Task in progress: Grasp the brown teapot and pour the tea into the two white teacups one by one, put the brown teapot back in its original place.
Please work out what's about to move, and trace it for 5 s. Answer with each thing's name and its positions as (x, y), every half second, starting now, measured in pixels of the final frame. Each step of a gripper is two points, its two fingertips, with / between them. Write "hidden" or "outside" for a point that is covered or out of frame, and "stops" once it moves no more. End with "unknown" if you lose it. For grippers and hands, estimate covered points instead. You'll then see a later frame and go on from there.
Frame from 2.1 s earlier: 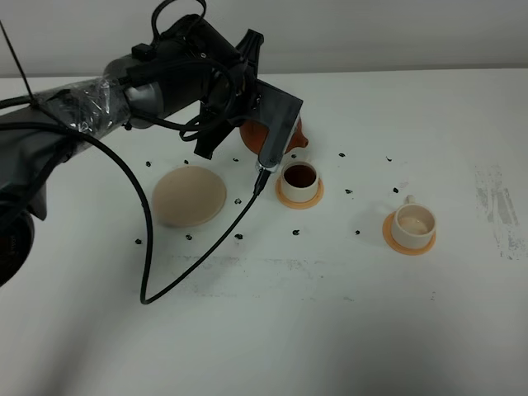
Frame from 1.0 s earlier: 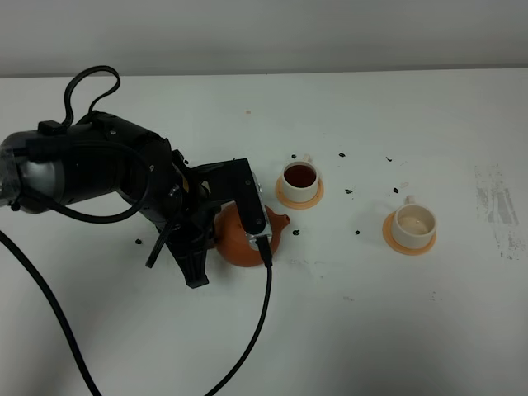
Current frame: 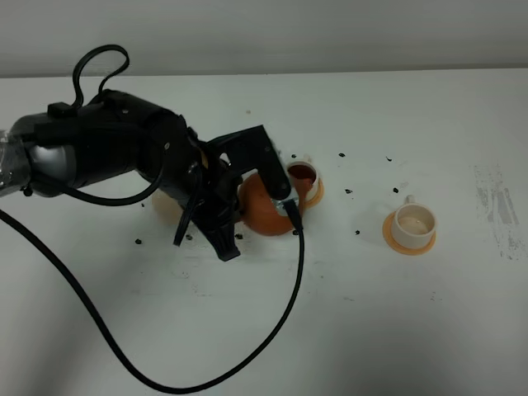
brown teapot: (270, 204) (341, 148) (362, 161) (369, 164) (373, 166) (379, 169) (380, 172) (379, 172) (385, 171) (391, 167) (395, 161)
black robot gripper: (238, 219)/(233, 210) (306, 159)/(303, 149) (327, 161)/(326, 151) (335, 158)/(337, 148) (342, 154)/(347, 145) (350, 153)/(356, 145) (353, 153)/(360, 146) (355, 151)/(363, 145) (364, 148)/(371, 142) (371, 143)/(378, 138) (376, 137)/(384, 132)

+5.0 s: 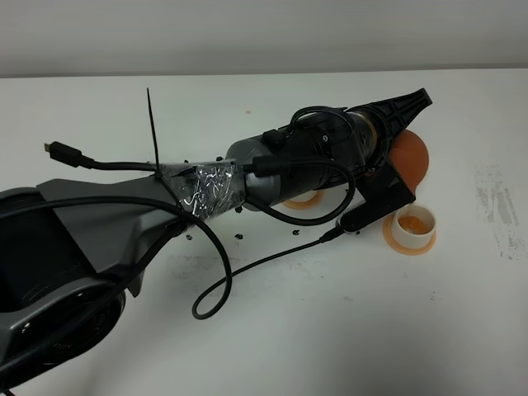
brown teapot: (395, 161) (398, 160) (402, 159) (402, 162) (401, 171) (409, 168) (418, 165) (420, 165) (422, 164) (423, 164) (414, 161)
black robot gripper: (376, 137)/(384, 132) (381, 135)/(390, 130) (387, 133)/(396, 130) (389, 136)/(398, 133) (390, 144)/(399, 142) (399, 141)/(409, 139) (410, 138)/(420, 136) (413, 138)/(423, 136) (415, 137)/(425, 136) (416, 137)/(426, 136) (401, 133)/(411, 130)

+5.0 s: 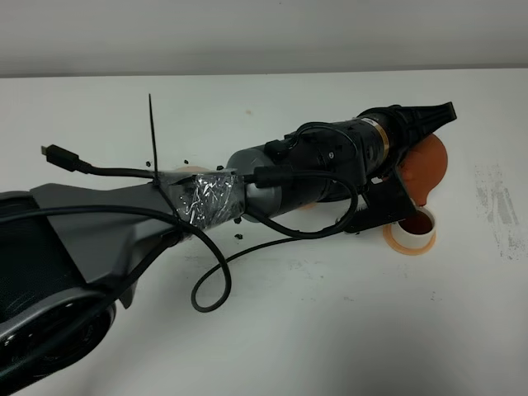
brown teapot: (414, 161) (407, 157) (358, 201) (326, 241) (314, 240) (280, 202) (221, 183) (175, 172) (177, 186) stops
black robot gripper: (401, 133)/(411, 130) (377, 137)/(384, 129) (325, 198)/(327, 188) (292, 248)/(291, 237) (282, 251)/(279, 241) (250, 220)/(245, 210) (196, 207)/(189, 199) (155, 201)/(147, 194) (158, 213)/(150, 206) (159, 215)/(149, 208) (160, 204)/(138, 187)

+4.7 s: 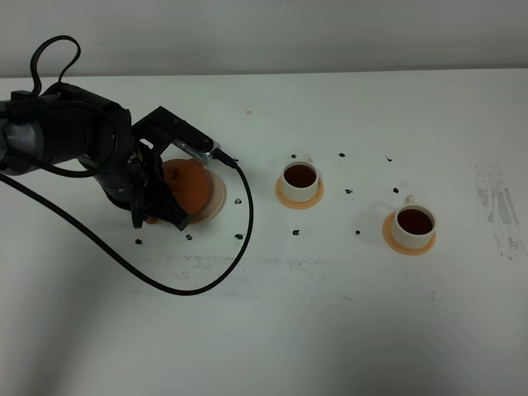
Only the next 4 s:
black robot gripper: (159, 215)/(148, 208) (160, 197)/(132, 176) (70, 184)/(31, 155) outside outside outside outside outside outside

